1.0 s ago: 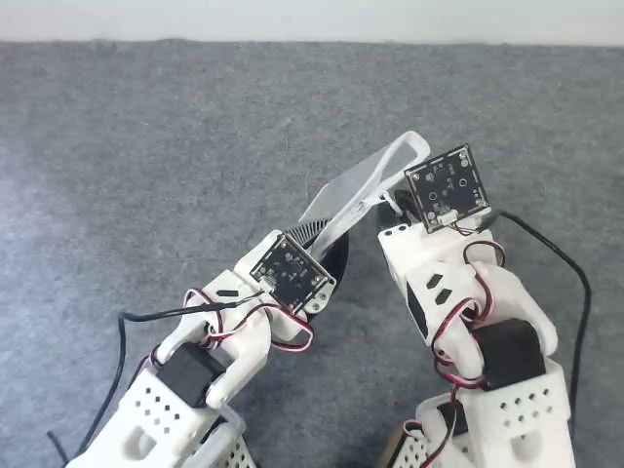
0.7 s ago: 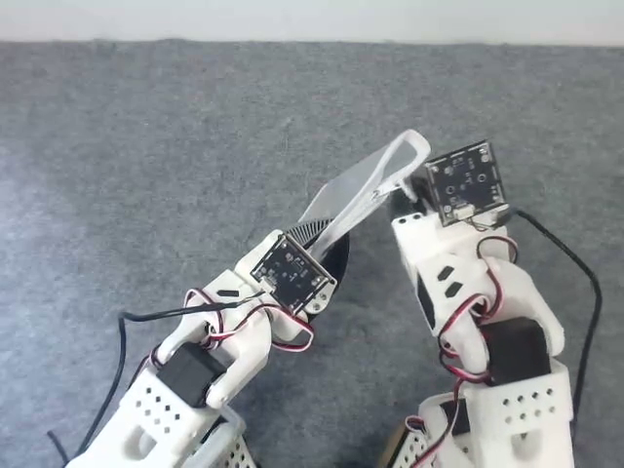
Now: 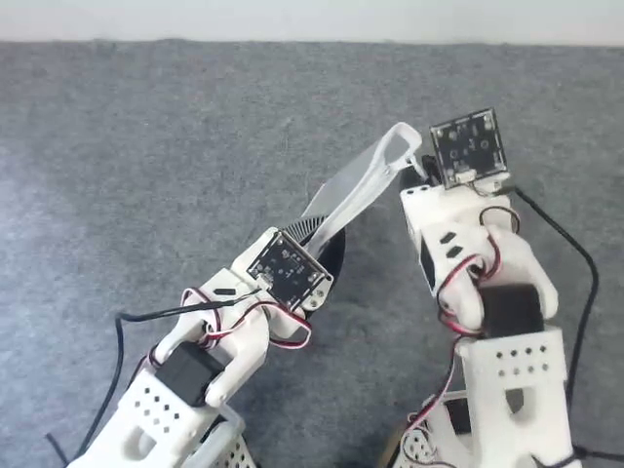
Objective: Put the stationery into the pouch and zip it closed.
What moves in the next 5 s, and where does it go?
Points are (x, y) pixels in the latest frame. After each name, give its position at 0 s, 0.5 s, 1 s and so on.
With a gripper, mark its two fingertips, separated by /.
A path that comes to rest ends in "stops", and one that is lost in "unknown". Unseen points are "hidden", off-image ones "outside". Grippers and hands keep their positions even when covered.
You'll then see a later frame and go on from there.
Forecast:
translucent mesh zipper pouch: (351, 194) (351, 193) (351, 192) (352, 191) (355, 198) (363, 215) (369, 246) (376, 277) (378, 290) stops
left gripper: (333, 215)/(341, 220) (333, 214)/(341, 219) (332, 214)/(340, 218) (333, 213)/(341, 218) (333, 218)/(345, 225) (322, 226)/(350, 243) (278, 223)/(318, 239) (234, 220)/(287, 235) (216, 217)/(249, 226) (205, 216)/(213, 218) (187, 217)/(194, 218)
right gripper: (414, 164)/(422, 159) (422, 152)/(429, 147) (429, 139)/(437, 135) (437, 130)/(446, 124) (446, 140)/(463, 137) (467, 167)/(507, 164) (465, 187)/(509, 183) (463, 207)/(510, 203) (463, 214)/(492, 213) (462, 225)/(473, 226) (461, 248)/(470, 248)

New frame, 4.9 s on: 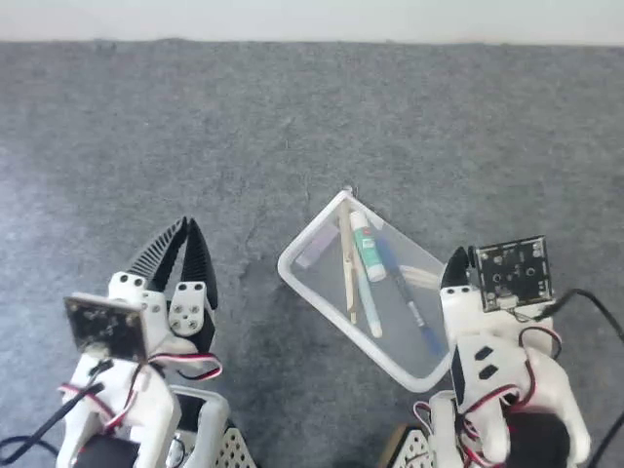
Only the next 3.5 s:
left gripper: (185, 216)/(192, 217) (196, 219)/(202, 220) (205, 219)/(210, 219) (197, 220)/(202, 221) (199, 235)/(204, 236) (215, 270)/(223, 271) (209, 280)/(217, 281) (203, 291)/(211, 292)
right gripper: (461, 246)/(471, 246) (460, 255)/(468, 255) (446, 274)/(453, 274) (436, 296)/(443, 295) (429, 310)/(436, 308) stops

